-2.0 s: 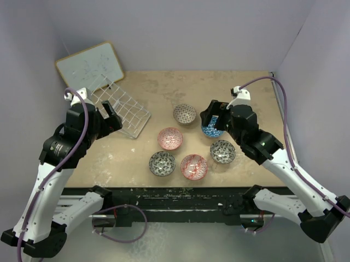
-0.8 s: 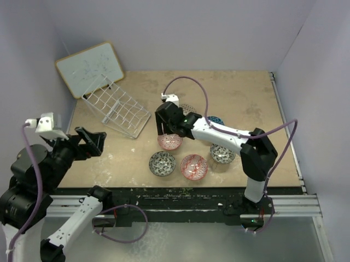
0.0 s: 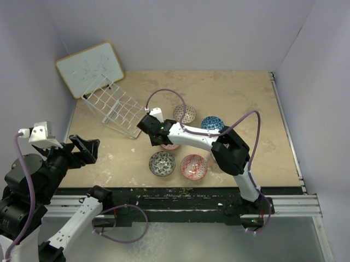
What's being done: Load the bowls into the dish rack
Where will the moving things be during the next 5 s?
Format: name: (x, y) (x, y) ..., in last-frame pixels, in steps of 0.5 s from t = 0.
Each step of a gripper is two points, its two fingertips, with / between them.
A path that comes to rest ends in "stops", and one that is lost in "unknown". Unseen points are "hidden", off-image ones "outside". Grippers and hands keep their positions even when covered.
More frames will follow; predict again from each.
red floral bowl with white dotted exterior: (170, 139) (170, 139) (171, 137) (159, 124) (144, 113) (136, 109) (134, 107) (132, 108) (130, 111) stops
robot's right gripper: (157, 140)/(163, 139) (159, 141)/(161, 141) (161, 138)/(161, 138) (144, 120)/(145, 120) (139, 110)/(139, 110) (135, 110)/(135, 110) (134, 101)/(134, 101) (132, 101)/(132, 101) (130, 105)/(130, 105) stops

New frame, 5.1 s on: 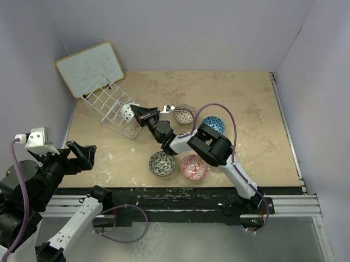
red floral bowl with white dotted exterior: (130, 112) (129, 113) (131, 112) (137, 107) stops
robot's right gripper: (131, 106)/(131, 106) (131, 107)/(131, 107) (135, 105)/(135, 105) (141, 99)/(141, 99) (140, 100)/(140, 100) (139, 102)/(139, 104) (140, 98)/(140, 107) (140, 99)/(142, 111) (144, 106)/(149, 117) (151, 106)/(164, 114) (163, 113)/(180, 112)

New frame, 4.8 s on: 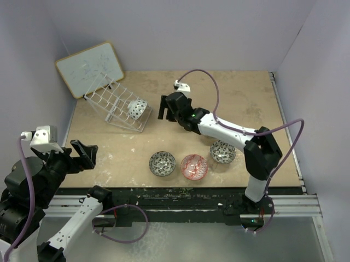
brown lattice-patterned bowl: hidden hidden hidden hidden (144, 89) (133, 94) (128, 93) (129, 94) (129, 99) (128, 105) (127, 105)
robot's left gripper: (72, 149)/(96, 146) (73, 149)/(97, 146) (72, 149)/(96, 146) (72, 149)/(96, 146) (70, 149)/(95, 146) (66, 150)/(91, 148) (66, 151)/(91, 148) stops
robot's right gripper: (161, 112)/(177, 113) (169, 119)/(182, 116) (176, 120)/(180, 118) (177, 115)/(177, 115) (157, 92)/(157, 92) (133, 93)/(133, 93) (132, 91)/(132, 91) (135, 91)/(135, 91) (132, 93)/(132, 93) (131, 100)/(131, 100) (132, 100)/(132, 100)

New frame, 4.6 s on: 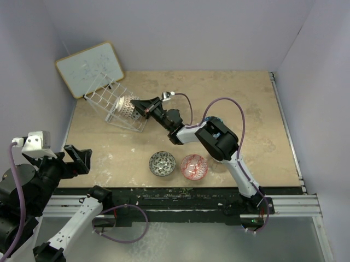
robot's right gripper: (132, 101)/(132, 101) (132, 98)/(132, 98) (132, 97)/(132, 98) (133, 98)/(133, 102) (133, 99)/(134, 103) (134, 100)/(135, 105) (136, 101)/(138, 106) (140, 101)/(143, 105) (154, 104)/(163, 107) (146, 165)/(157, 157) (151, 173)/(160, 166)

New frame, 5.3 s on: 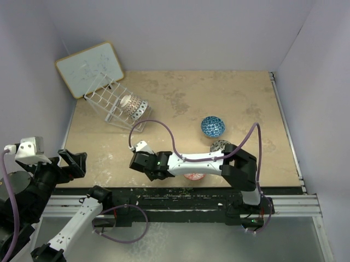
black leaf-patterned bowl with pink exterior: hidden hidden (144, 121) (131, 110) (123, 97) (122, 93) (122, 96) (120, 98) (121, 98) (122, 99) (124, 100)
robot's left gripper: (59, 157)/(85, 153) (59, 157)/(85, 154) (54, 158)/(80, 154) (53, 159)/(79, 155) stops
robot's right gripper: (152, 172)/(158, 168) (156, 170)/(156, 170) (140, 147)/(140, 147) (129, 109)/(129, 109) (124, 93)/(124, 93) (128, 88)/(127, 88) (126, 91)/(126, 91) (125, 94)/(125, 94) (126, 91)/(126, 91) (125, 92)/(125, 93) (127, 96)/(127, 97)

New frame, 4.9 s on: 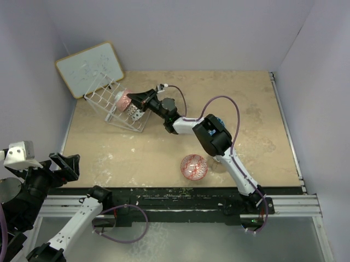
red zigzag bowl with white exterior: (194, 167) (194, 167) (194, 167) (194, 167) (194, 167) (194, 167) (194, 167) (195, 167) (191, 165) (161, 116) (126, 92)
robot's left gripper: (51, 160)/(77, 155) (51, 160)/(77, 155) (50, 160)/(77, 156) (50, 160)/(77, 156) (51, 160)/(77, 156) (53, 159)/(79, 154) (54, 159)/(80, 155) (53, 162)/(79, 157) (52, 163)/(78, 158) (45, 165)/(71, 160) (43, 165)/(69, 160)
robot's right gripper: (127, 96)/(127, 97) (127, 96)/(127, 98) (129, 96)/(130, 100) (133, 100)/(135, 104) (146, 106)/(154, 111) (170, 144)/(183, 143) (179, 171)/(189, 167) (182, 173)/(186, 171) (183, 170)/(183, 170) (154, 121)/(154, 121) (129, 90)/(129, 90)

